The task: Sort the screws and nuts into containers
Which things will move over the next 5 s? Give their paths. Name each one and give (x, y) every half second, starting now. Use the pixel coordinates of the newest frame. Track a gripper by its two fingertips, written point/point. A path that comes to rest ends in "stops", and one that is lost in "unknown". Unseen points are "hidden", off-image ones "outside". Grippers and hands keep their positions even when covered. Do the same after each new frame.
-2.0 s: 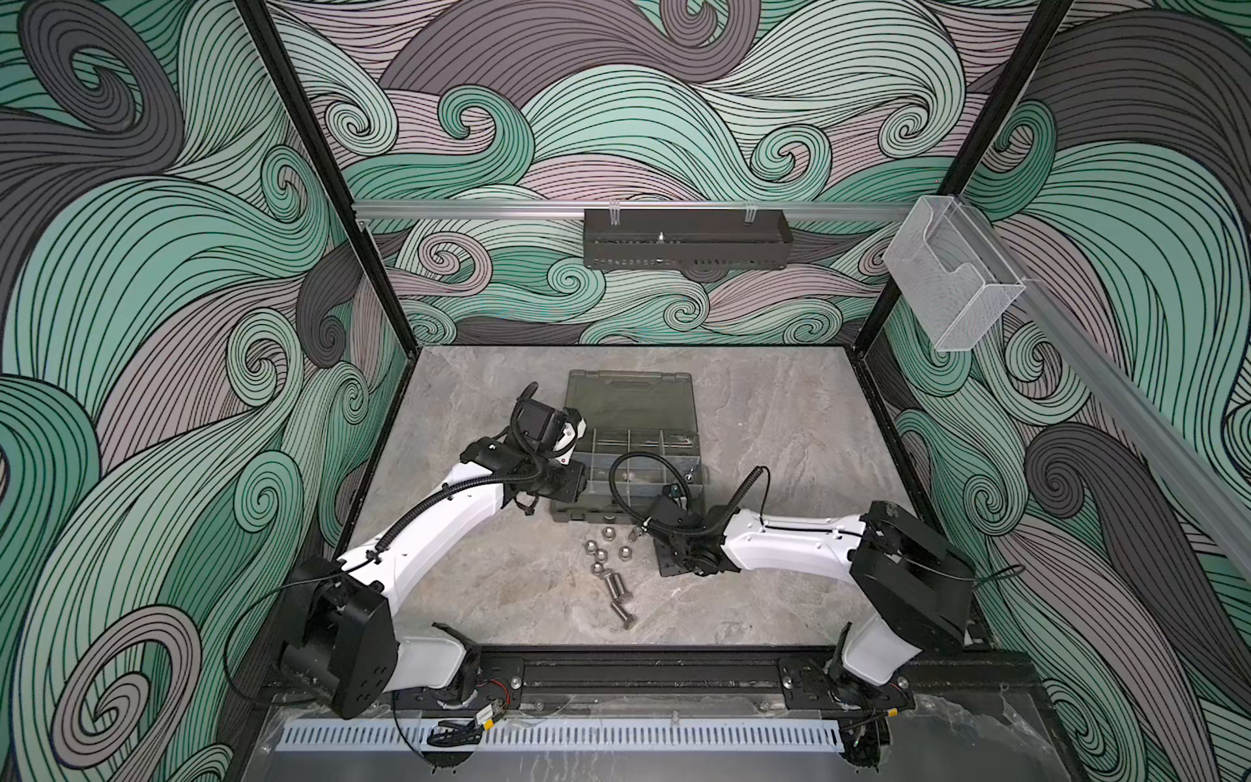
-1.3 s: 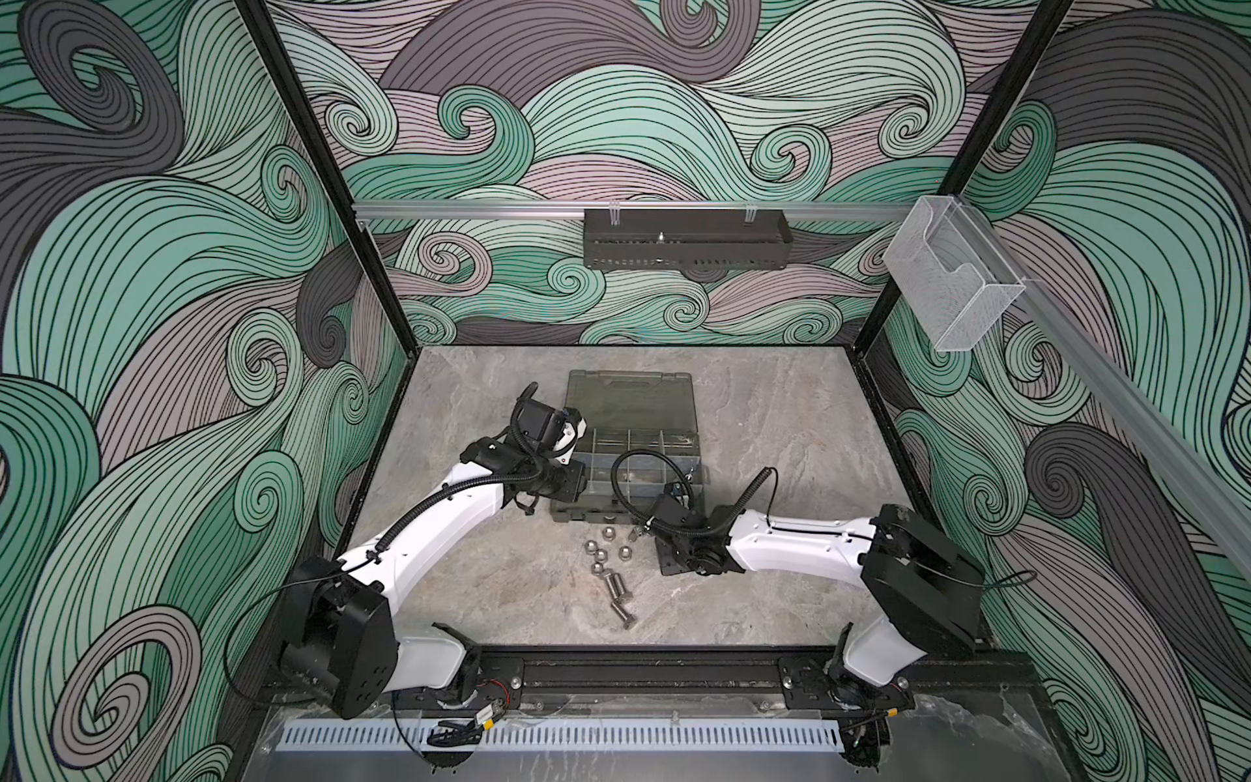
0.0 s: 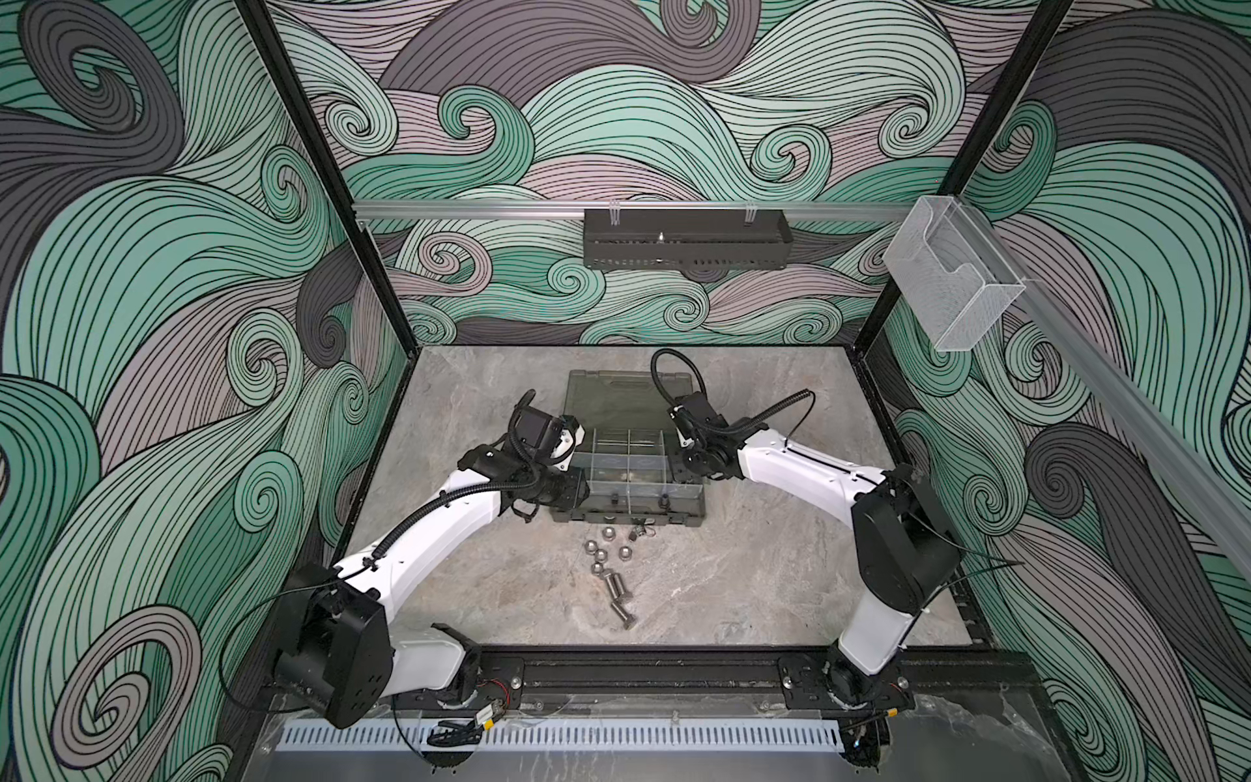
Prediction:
robot's left gripper: (574, 491)/(588, 493) (574, 499)/(587, 500) (574, 504)/(589, 505) (580, 516)/(594, 517) (606, 540)/(621, 544) (623, 536)/(640, 542) (627, 535)/(644, 543) (627, 537)/(642, 544) (628, 537)/(638, 542) stops
robot's right gripper: (679, 463)/(686, 462) (673, 469)/(683, 467) (671, 468)/(683, 466) (683, 466)/(696, 464) (697, 474)/(711, 473) (707, 480)/(721, 479) (713, 484)/(727, 483) (718, 488)/(732, 487) (721, 492)/(736, 492) stops

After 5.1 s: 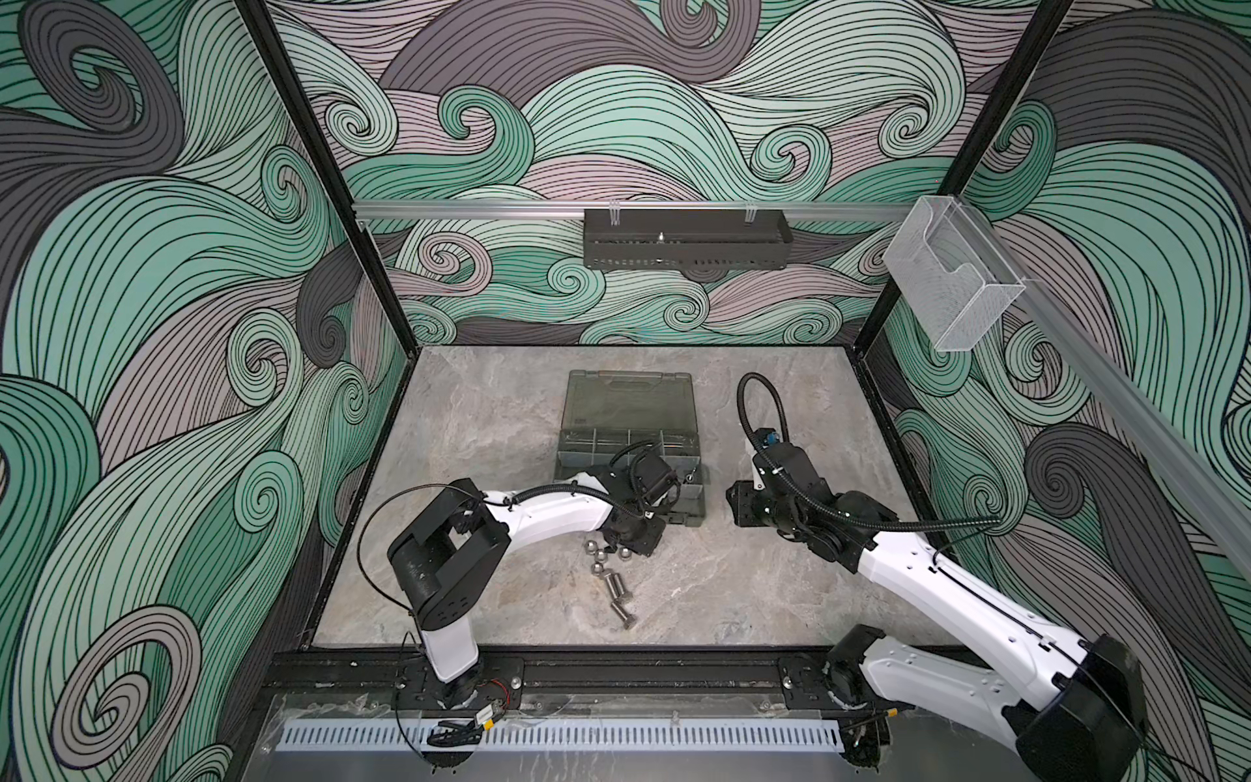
metal wing nut: hidden (639, 557) (641, 557) hidden hidden hidden hidden hidden hidden hidden (680, 475)
robot's left gripper: (638, 539)/(646, 543) (642, 539)/(650, 543) (640, 543)/(652, 549) (634, 553)/(647, 558) (636, 552)/(650, 558) (643, 550)/(653, 554) (649, 549)/(656, 553) (676, 477)/(682, 480) (672, 461)/(679, 464) (675, 465)/(688, 469) (655, 478)/(668, 483)
robot's right gripper: (727, 494)/(743, 494) (734, 494)/(750, 495) (736, 495)/(752, 495) (738, 500)/(754, 500) (739, 501)/(755, 501) (740, 500)/(756, 501) (741, 502)/(757, 503) (746, 503)/(761, 504) stops

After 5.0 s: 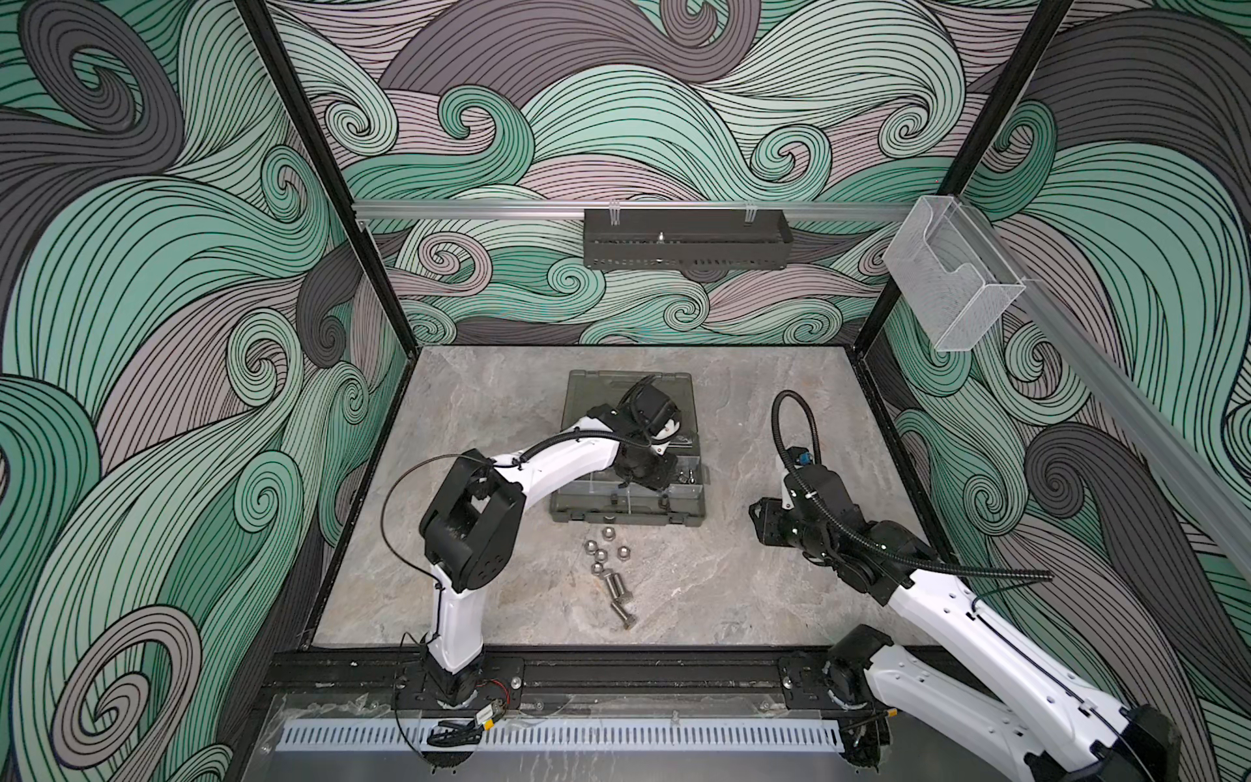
robot's left gripper: (655, 478)/(668, 483) (601, 473)/(616, 477) (574, 479)/(589, 483) (572, 474)/(587, 477) (571, 470)/(586, 473) (563, 465)/(577, 467) stops
robot's right gripper: (751, 510)/(767, 512) (750, 514)/(767, 516) (743, 520)/(759, 521) (711, 527)/(726, 526) (684, 535)/(699, 533) (649, 535)/(664, 531) (619, 546)/(634, 539) (615, 552)/(631, 544) (615, 557)/(631, 549) (621, 555)/(631, 550) (622, 538)/(631, 532)

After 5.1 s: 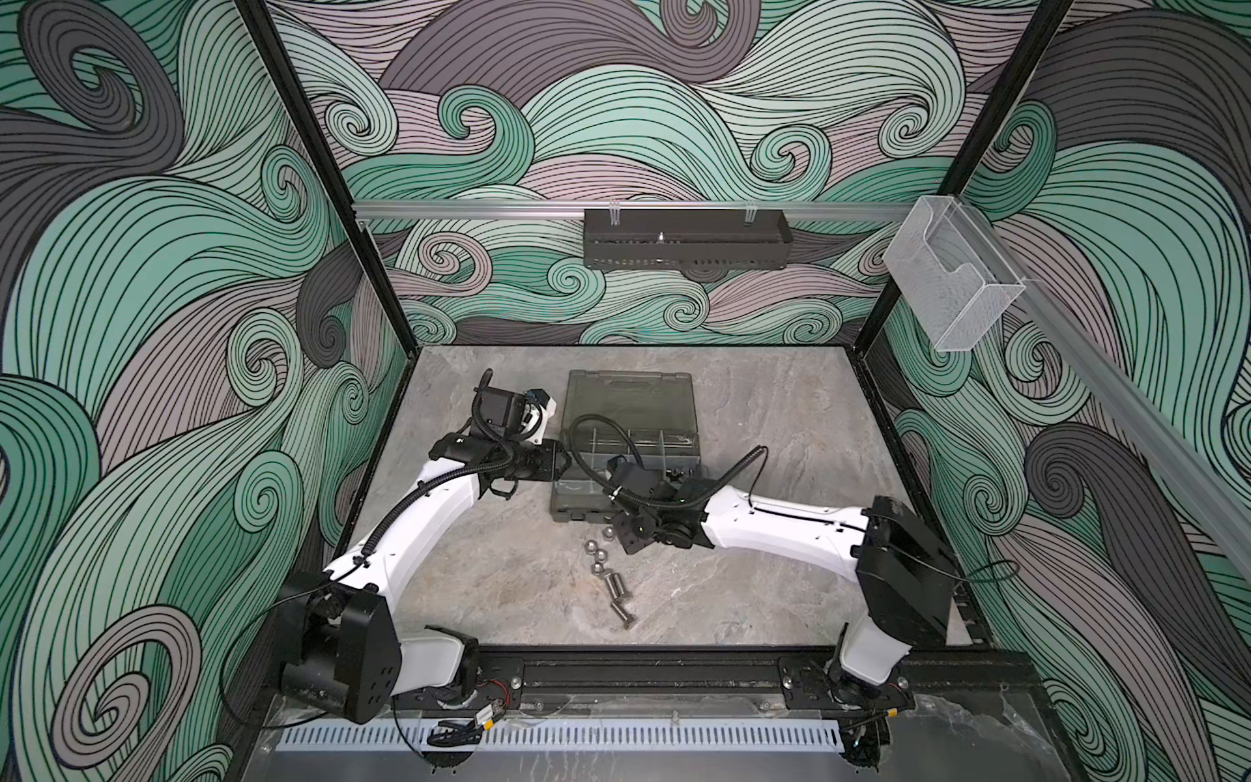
robot's left gripper: (555, 461)/(570, 462) (555, 461)/(570, 462) (555, 462)/(571, 462) (557, 469)/(573, 469) (570, 516)/(586, 516) (574, 539)/(593, 539) (579, 543)/(600, 545) (582, 543)/(602, 545) (581, 545)/(601, 547) (575, 549)/(593, 551) (578, 550)/(590, 552)
robot's right gripper: (624, 527)/(633, 522) (641, 470)/(651, 467) (639, 469)/(653, 464) (649, 470)/(664, 466) (675, 502)/(691, 499) (694, 539)/(710, 536) (695, 550)/(711, 545) (696, 553)/(713, 549) stops

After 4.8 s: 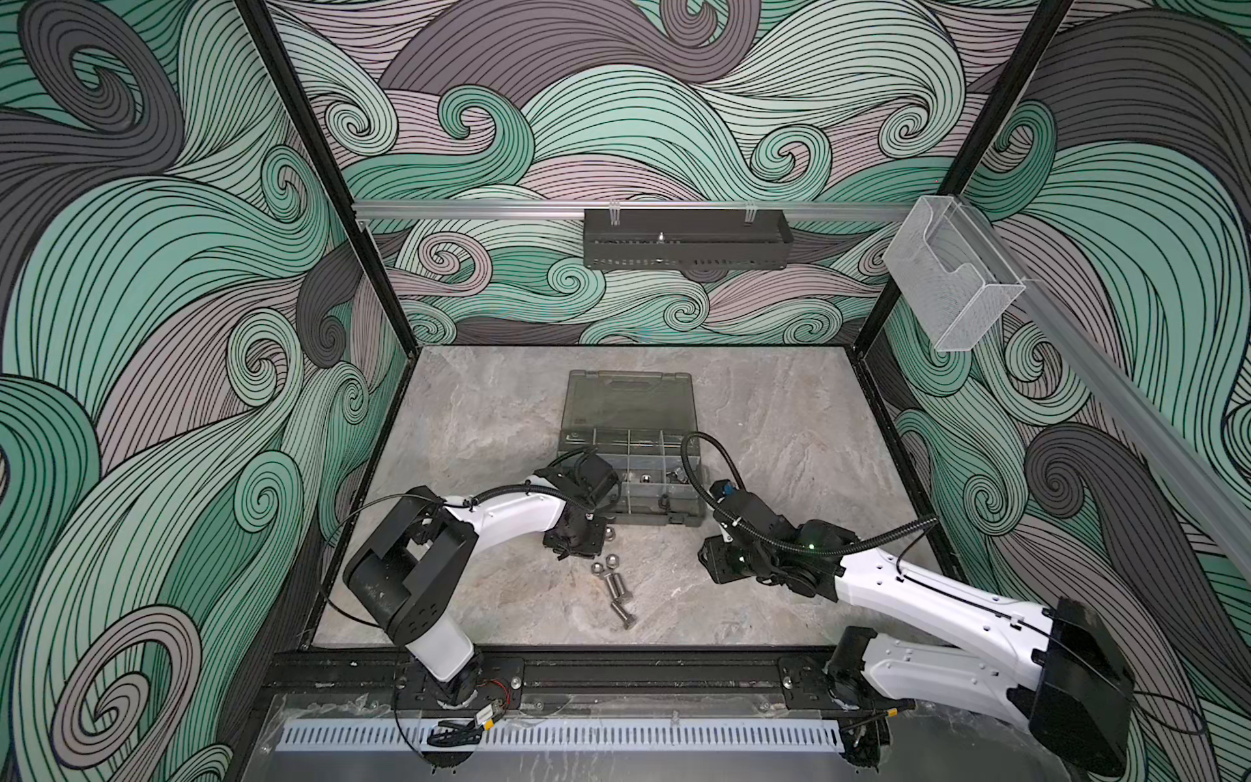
robot's left gripper: (575, 549)/(591, 551) (580, 550)/(590, 552) (606, 518)/(616, 520) (645, 466)/(655, 469) (644, 469)/(655, 473) (643, 469)/(657, 473) (633, 475)/(647, 479) (612, 478)/(627, 480) (575, 499)/(591, 500) (548, 512)/(564, 512) (540, 519)/(557, 518)
robot's right gripper: (700, 557)/(716, 554) (701, 559)/(717, 556) (701, 558)/(717, 555) (705, 557)/(721, 554) (709, 558)/(725, 556) (710, 559)/(726, 556) (710, 560)/(726, 557) (705, 565)/(721, 562) (669, 564)/(685, 558) (635, 570)/(649, 562) (617, 570)/(630, 561)

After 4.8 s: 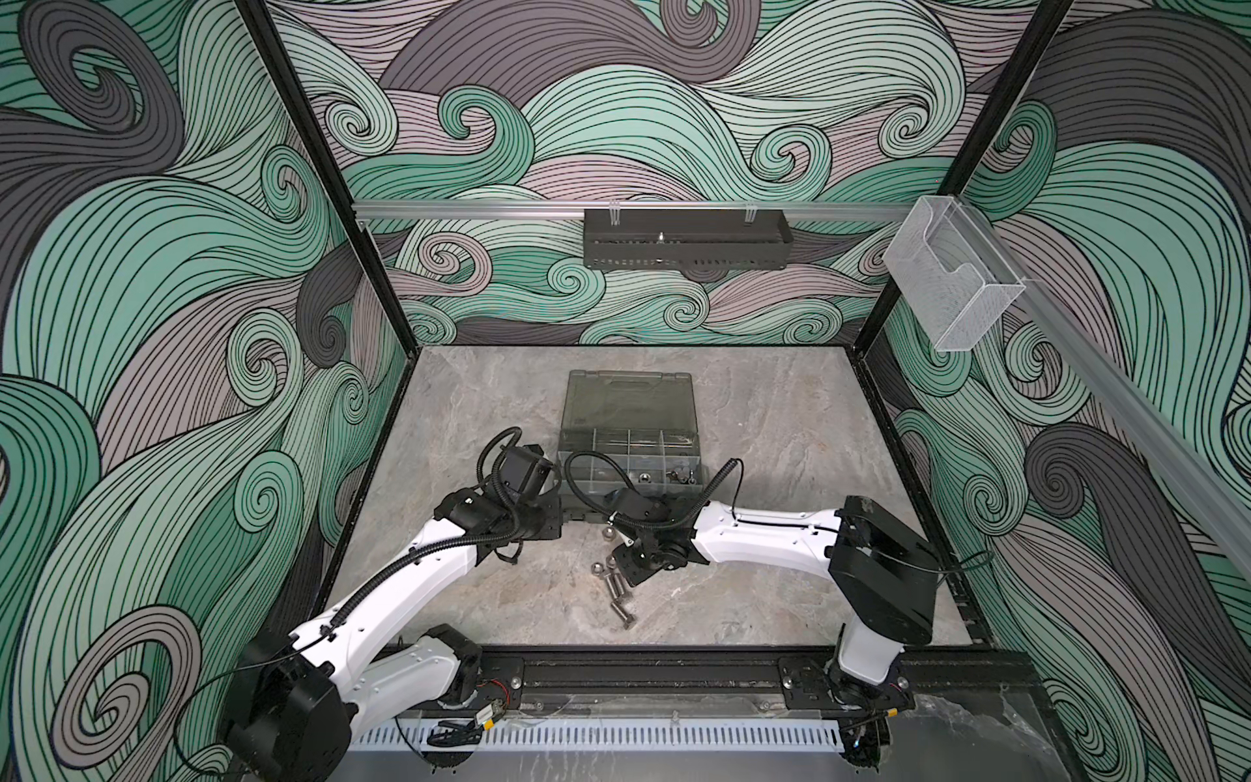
robot's right gripper: (621, 570)/(635, 561) (611, 570)/(624, 562) (607, 565)/(620, 556) (613, 556)/(626, 548) (611, 554)/(624, 546) (612, 550)/(621, 544) (615, 548)/(624, 543) (624, 502)/(633, 497) (645, 460)/(654, 457) stops

